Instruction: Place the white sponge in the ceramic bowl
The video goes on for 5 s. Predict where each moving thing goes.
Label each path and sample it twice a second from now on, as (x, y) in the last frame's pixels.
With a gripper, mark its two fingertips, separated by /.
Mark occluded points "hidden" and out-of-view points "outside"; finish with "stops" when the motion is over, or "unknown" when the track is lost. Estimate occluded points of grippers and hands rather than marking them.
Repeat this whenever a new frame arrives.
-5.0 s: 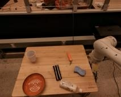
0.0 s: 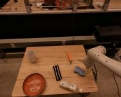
robot's right gripper: (87, 72)/(79, 61) (87, 72)/(78, 62) (86, 73)/(77, 63) (86, 73)/(77, 63) (85, 73)/(76, 64) (85, 73)/(76, 64) (84, 73)/(75, 64) (84, 73)/(75, 64) (83, 73)/(74, 64) stops

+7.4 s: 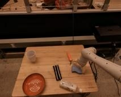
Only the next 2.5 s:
robot's right gripper: (82, 71)/(73, 62) (81, 71)/(73, 62) (81, 71)/(73, 62) (81, 71)/(74, 62) (81, 73)/(77, 62) (79, 73)/(77, 64)

